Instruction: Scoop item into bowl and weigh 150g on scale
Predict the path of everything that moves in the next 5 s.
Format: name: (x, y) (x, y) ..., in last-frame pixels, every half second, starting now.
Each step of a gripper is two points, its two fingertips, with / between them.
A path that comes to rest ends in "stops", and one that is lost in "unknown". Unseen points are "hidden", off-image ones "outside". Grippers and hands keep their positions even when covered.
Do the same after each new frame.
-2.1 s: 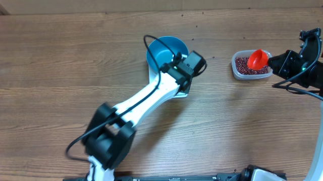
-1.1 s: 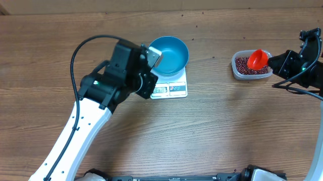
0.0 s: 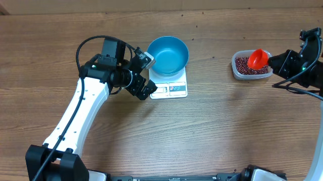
robot's left gripper: (139, 74)/(156, 89) (143, 70)/(158, 88) (139, 68)/(159, 87) (142, 74)/(161, 94) (139, 73)/(160, 91) (135, 71)/(156, 88) (130, 68)/(150, 86) stops

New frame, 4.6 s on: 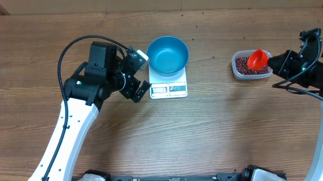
red measuring scoop: (259, 60) (259, 60) (259, 60) (259, 60) (259, 60) (259, 60) (259, 60) (263, 55) (268, 49) (271, 47) (266, 60)
robot's right gripper: (271, 62)/(271, 62) (271, 62)/(271, 62) (271, 62)/(271, 62) (271, 62)/(271, 62) (271, 62)/(271, 62) (271, 62)/(271, 62) (271, 62)/(271, 62) (271, 62)/(271, 62) (271, 62)/(271, 62) (283, 45)/(283, 45) (274, 56)/(274, 56)

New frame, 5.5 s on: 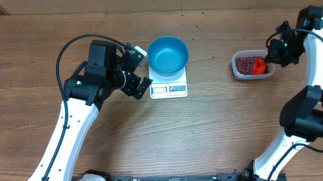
red measuring scoop: (260, 66) (255, 66) (252, 66) (252, 62) (250, 57) (240, 53) (202, 51) (182, 51) (176, 53) stops
robot's right gripper: (266, 61)/(266, 61) (258, 61)/(258, 61) (257, 62)/(257, 62) (272, 61)/(272, 61) (272, 59)/(272, 59) (254, 52)/(254, 52) (213, 48)/(213, 48) (189, 43)/(189, 43) (179, 48)/(179, 48) (180, 46)/(180, 46) (178, 45)/(178, 45)

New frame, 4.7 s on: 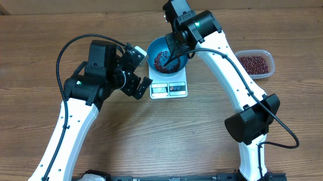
red measuring scoop: (175, 54) (175, 53) (175, 53) (175, 52) (173, 48) (184, 43) (217, 39) (249, 34) (261, 43) (259, 59) (253, 64)
robot's right gripper: (180, 45)/(180, 45) (178, 45)/(178, 45) (179, 45)/(179, 45) (179, 43)/(179, 43) (184, 39)/(184, 39) (174, 42)/(174, 42) (175, 41)/(175, 41) (240, 26)/(240, 26) (274, 44)/(274, 44) (265, 57)/(265, 57) (257, 60)/(258, 60)

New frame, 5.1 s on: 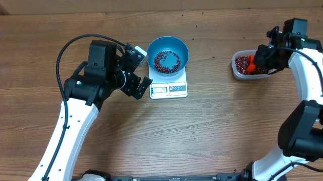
red measuring scoop: (252, 64) (247, 64) (262, 61) (246, 51) (208, 43) (184, 42) (178, 43) (179, 42) (190, 41) (238, 40) (264, 53)
robot's right gripper: (255, 61)/(255, 61) (255, 62)/(255, 62) (278, 62)/(278, 62) (264, 53)/(264, 53) (219, 42)/(219, 42) (191, 40)/(191, 40) (181, 44)/(181, 44) (179, 45)/(179, 45) (196, 40)/(196, 40) (256, 38)/(256, 38) (272, 52)/(272, 52)

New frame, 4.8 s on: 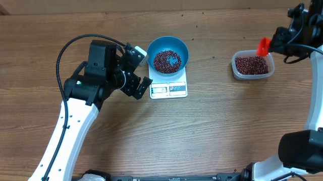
red measuring scoop: (264, 47) (264, 62) (253, 65) (248, 66) (252, 64) (252, 61) (225, 59) (199, 57) (177, 55) (174, 53) (173, 52)
robot's right gripper: (272, 46)/(272, 46) (268, 57)/(268, 57) (255, 61)/(255, 61) (254, 61)/(254, 61) (264, 61)/(264, 61) (267, 59)/(267, 59) (247, 52)/(247, 52) (202, 43)/(202, 43) (181, 52)/(181, 52) (175, 49)/(175, 49) (175, 49)/(175, 49)

